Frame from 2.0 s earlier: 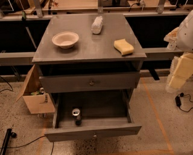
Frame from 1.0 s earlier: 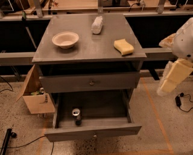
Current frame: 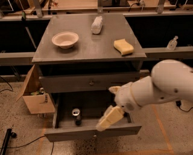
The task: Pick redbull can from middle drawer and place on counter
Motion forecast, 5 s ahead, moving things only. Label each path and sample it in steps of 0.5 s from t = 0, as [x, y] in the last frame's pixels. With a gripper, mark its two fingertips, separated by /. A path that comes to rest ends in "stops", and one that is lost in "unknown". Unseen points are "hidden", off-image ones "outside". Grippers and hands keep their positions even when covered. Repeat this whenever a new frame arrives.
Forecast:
redbull can: [77, 117] [77, 117] [77, 117] [77, 117] [77, 117] [77, 117] [77, 117] [77, 117] [77, 116] [76, 115] [79, 112]
robot gripper: [98, 129]/[109, 89] [88, 125]/[102, 88] [88, 126]/[101, 92] [89, 125]/[101, 96] [91, 125]/[99, 97] [87, 124]/[95, 98] [82, 123]/[90, 99] [77, 122]/[86, 100] [73, 122]/[80, 101] [71, 118]/[73, 108] [74, 114]/[76, 106]

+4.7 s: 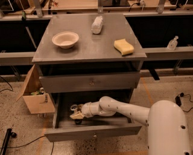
redbull can: [76, 114] [81, 111] [88, 106] [96, 99] [102, 84] [106, 70] [108, 64] [110, 49] [112, 32] [109, 30] [105, 31]
robot gripper: [71, 117]/[74, 108] [75, 112]/[78, 105] [82, 108]/[85, 100] [88, 100]/[93, 92] [94, 85]/[99, 76] [98, 72]/[104, 62] [100, 65]/[105, 56] [101, 50]/[107, 41] [104, 32]/[109, 24] [101, 29]/[106, 22] [98, 31]/[102, 24]

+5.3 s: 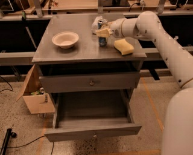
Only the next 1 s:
robot gripper: [96, 32]/[100, 25] [96, 35]/[107, 24] [95, 38]/[113, 23]

